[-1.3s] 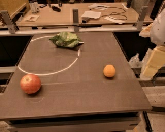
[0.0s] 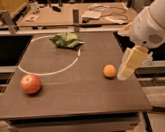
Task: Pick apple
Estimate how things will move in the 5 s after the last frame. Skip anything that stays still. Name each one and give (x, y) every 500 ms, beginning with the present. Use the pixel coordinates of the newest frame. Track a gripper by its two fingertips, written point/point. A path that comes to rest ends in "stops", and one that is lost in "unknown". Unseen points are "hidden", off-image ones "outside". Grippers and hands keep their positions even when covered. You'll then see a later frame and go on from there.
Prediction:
robot gripper: (121, 78)/(119, 34) (113, 80)/(108, 34) (108, 82)/(103, 37) (97, 93)/(93, 53) (86, 98)/(82, 61) (77, 100)/(71, 62) (70, 99)/(66, 62) (62, 97)/(62, 61) (51, 94)/(56, 59) (39, 93)/(45, 60) (31, 97)/(35, 64)

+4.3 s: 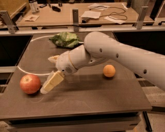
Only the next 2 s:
robot gripper: (42, 92)/(49, 59) (34, 96)/(38, 63) (29, 96)/(33, 67) (27, 96)/(30, 72) (25, 96)/(27, 77)

